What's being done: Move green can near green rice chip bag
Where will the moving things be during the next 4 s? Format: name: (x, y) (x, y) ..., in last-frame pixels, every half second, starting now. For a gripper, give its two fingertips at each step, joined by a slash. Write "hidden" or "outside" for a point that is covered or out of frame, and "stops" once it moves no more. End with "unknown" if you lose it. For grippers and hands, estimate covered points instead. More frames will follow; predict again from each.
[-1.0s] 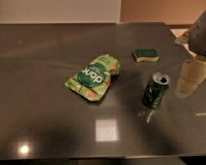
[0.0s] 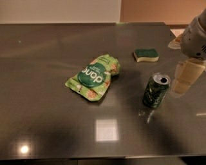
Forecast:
green can: (156, 90) (156, 90) (156, 91) (155, 90) (149, 86) (139, 81) (130, 75) (124, 75) (122, 74)
robot gripper: (175, 95)/(169, 46) (171, 99)/(166, 53) (169, 103)/(163, 60) (163, 97)/(159, 72) (154, 91)/(152, 72) (145, 85)/(142, 67) (135, 80)/(133, 61) (129, 78)/(127, 61) (127, 77)/(125, 60)

